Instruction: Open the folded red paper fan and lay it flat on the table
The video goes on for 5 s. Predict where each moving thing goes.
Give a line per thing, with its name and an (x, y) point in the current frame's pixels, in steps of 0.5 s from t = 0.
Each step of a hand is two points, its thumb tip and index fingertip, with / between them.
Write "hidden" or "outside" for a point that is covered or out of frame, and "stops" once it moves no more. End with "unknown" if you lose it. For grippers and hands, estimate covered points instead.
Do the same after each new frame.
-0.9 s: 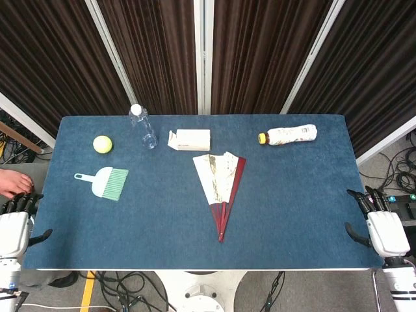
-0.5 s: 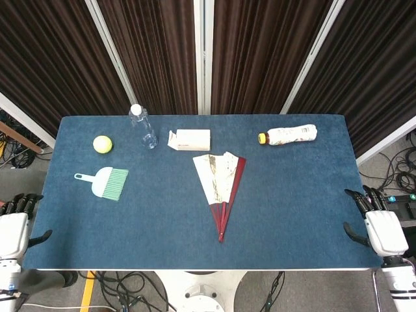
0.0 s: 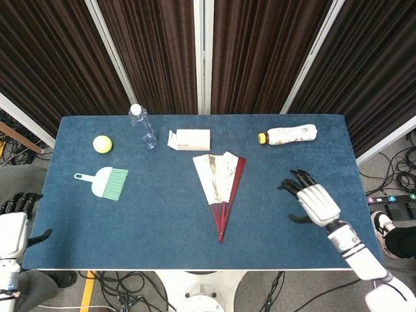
paper folding fan with red ribs: (220, 184) (220, 184) (217, 183) (211, 180) (211, 179) (217, 182) (211, 184) (200, 186) (192, 184) (192, 182) (198, 174)
left robot hand: (51, 230)/(42, 196) (51, 229)/(42, 195) (51, 229)/(42, 195) (54, 227)/(44, 193) (68, 218)/(61, 183) (106, 208)/(104, 172) (143, 204)/(146, 169) (163, 201)/(175, 171) (183, 197)/(184, 174) (174, 192)/(174, 176) (155, 189)/(157, 176)
right robot hand: (289, 216)/(278, 188) (244, 200)/(236, 180) (231, 198)/(226, 185) (221, 197)/(214, 187) (213, 193)/(206, 185) (215, 190)/(206, 183) (211, 190)/(202, 182) (199, 190)/(191, 181) (193, 188)/(186, 179) (196, 186)/(189, 178) (214, 189)/(205, 180)

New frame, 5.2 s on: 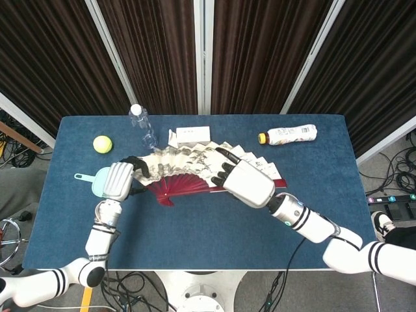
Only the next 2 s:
paper folding fan with red ribs: (202, 170) (205, 166) (217, 180) (226, 191) (228, 194)
left robot hand: (146, 189)/(148, 176) (140, 189)/(143, 175) (150, 198)/(155, 180) (156, 206)/(165, 177) (155, 210)/(166, 172)
right robot hand: (225, 191)/(214, 182) (240, 201)/(232, 197) (252, 211)/(245, 205) (262, 219)/(252, 205) (268, 221)/(254, 198)

